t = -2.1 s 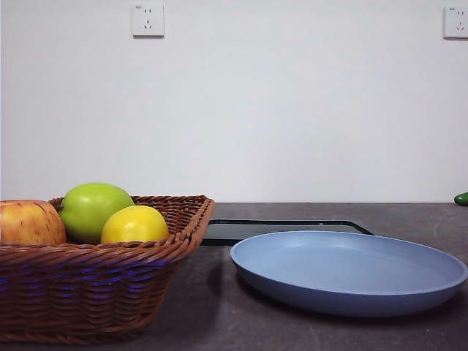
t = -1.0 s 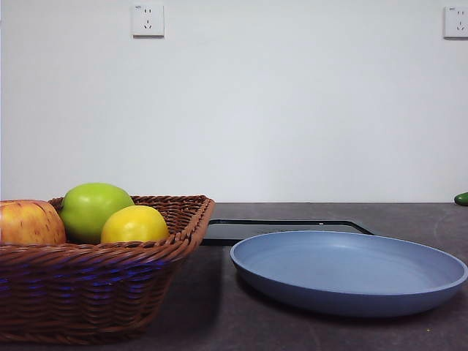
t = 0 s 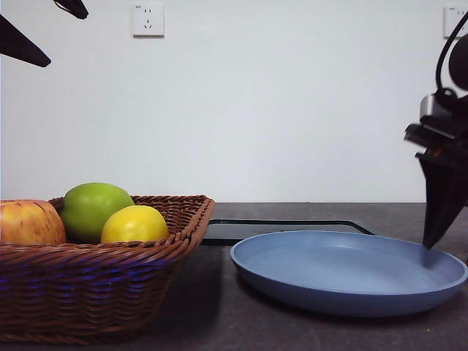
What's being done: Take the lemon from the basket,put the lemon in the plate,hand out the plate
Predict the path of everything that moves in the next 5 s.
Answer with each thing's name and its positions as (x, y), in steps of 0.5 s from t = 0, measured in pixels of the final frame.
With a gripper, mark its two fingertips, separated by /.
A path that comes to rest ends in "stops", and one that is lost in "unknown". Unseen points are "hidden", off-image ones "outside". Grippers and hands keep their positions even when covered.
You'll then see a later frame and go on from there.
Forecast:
yellow lemon: (135, 233) (135, 233) (135, 233) (135, 232) (131, 226) (203, 148) (282, 98) (288, 108) (286, 128) (280, 163) (259, 207)
blue plate: (349, 273) (351, 250) (356, 205) (360, 175) (366, 179) (356, 174) (329, 150) (319, 135) (311, 149) (300, 177) (294, 221)
left gripper: (48, 64)/(86, 15) (45, 74)/(87, 23) (54, 120)/(107, 73) (92, 212)/(158, 188) (100, 231)/(166, 221) (176, 156)/(236, 135) (254, 110)/(317, 84) (259, 118)/(326, 95) outside outside outside
right gripper: (428, 248)/(467, 262) (424, 243)/(441, 253) (435, 193)/(444, 203) (442, 163)/(451, 174) (447, 165)/(455, 176) (438, 164)/(447, 173) (419, 146)/(429, 154) (413, 134)/(424, 142) (394, 147)/(403, 154) (360, 173)/(366, 179) (351, 216)/(356, 223)

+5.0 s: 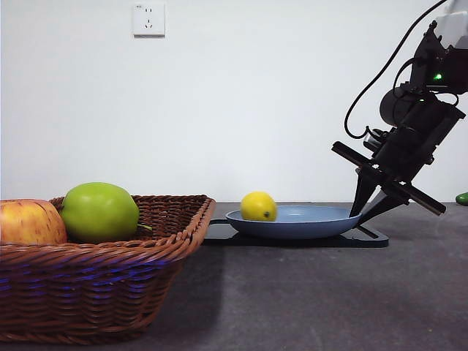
left gripper: outside outside (162, 7)/(195, 0) (69, 23)/(104, 0) outside outside outside outside outside outside outside
right gripper: (351, 218)/(356, 224) (357, 195)/(377, 207) (390, 104)/(394, 105) outside (423, 27)/(428, 30) (432, 69)/(436, 74) (433, 72)/(437, 77) (433, 72)/(437, 77) (433, 72)/(437, 77) (431, 69)/(435, 75) (434, 67)/(438, 73)

